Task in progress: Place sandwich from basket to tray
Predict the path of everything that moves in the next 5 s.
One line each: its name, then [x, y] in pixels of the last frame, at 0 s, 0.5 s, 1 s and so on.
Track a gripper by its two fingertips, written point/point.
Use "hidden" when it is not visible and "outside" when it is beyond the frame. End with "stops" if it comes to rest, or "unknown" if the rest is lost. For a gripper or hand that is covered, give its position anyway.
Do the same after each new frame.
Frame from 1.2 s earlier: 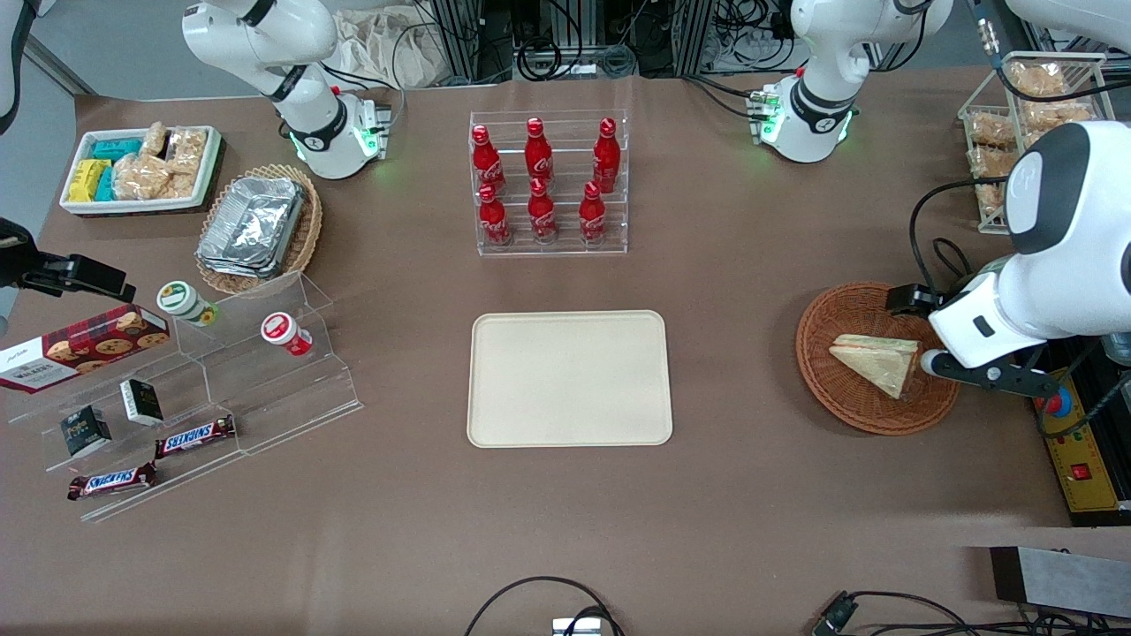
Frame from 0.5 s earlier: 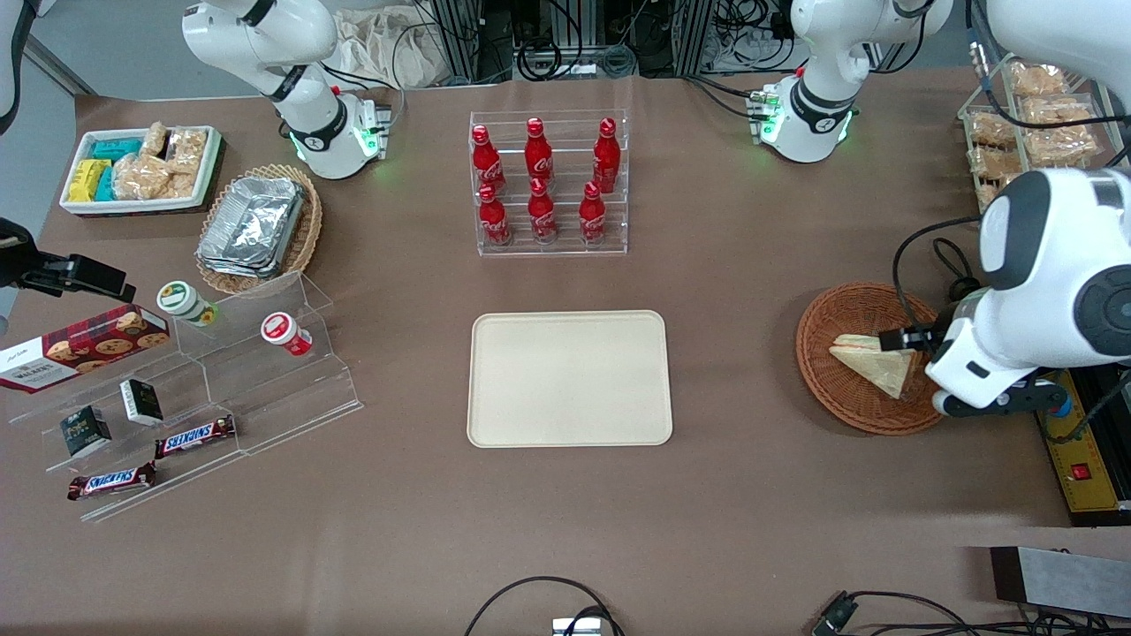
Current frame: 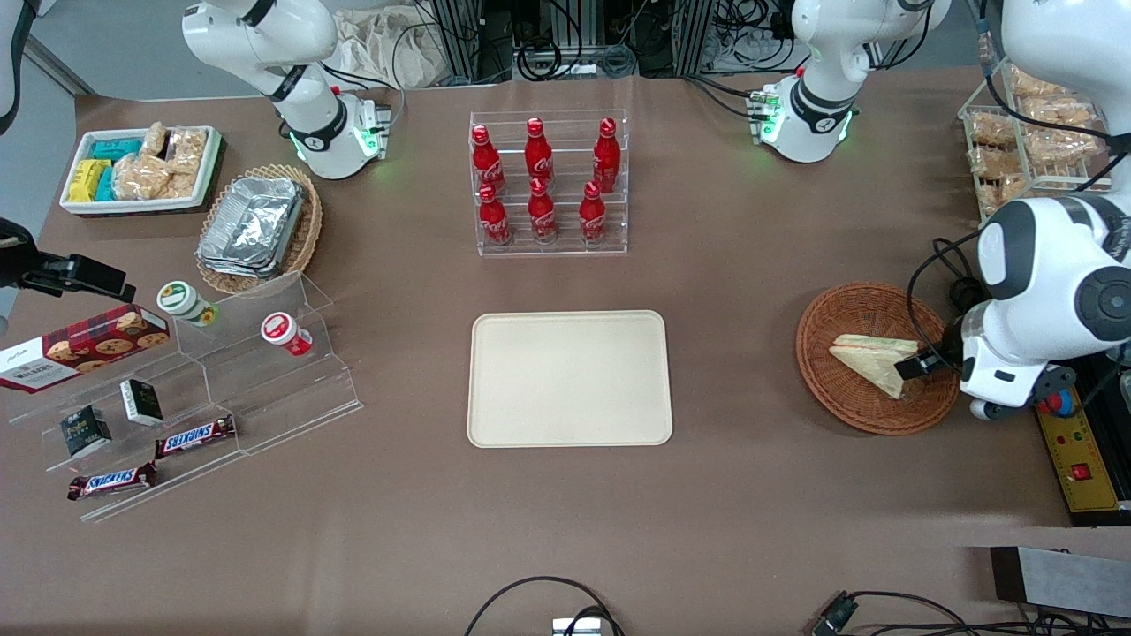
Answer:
wrapped triangular sandwich: [878, 362] [878, 362] [878, 362] [878, 362] [875, 364] [840, 357] [801, 348] hidden hidden hidden [633, 375]
gripper: [903, 367]/[952, 342] [881, 362]/[921, 335] [888, 361]/[926, 333] [880, 372]/[914, 341] [884, 370]/[899, 355] [893, 365]/[902, 358] [801, 358]/[814, 354] [646, 375]/[657, 375] [627, 373]/[640, 374] [626, 387]/[674, 387] [698, 369]/[756, 363]

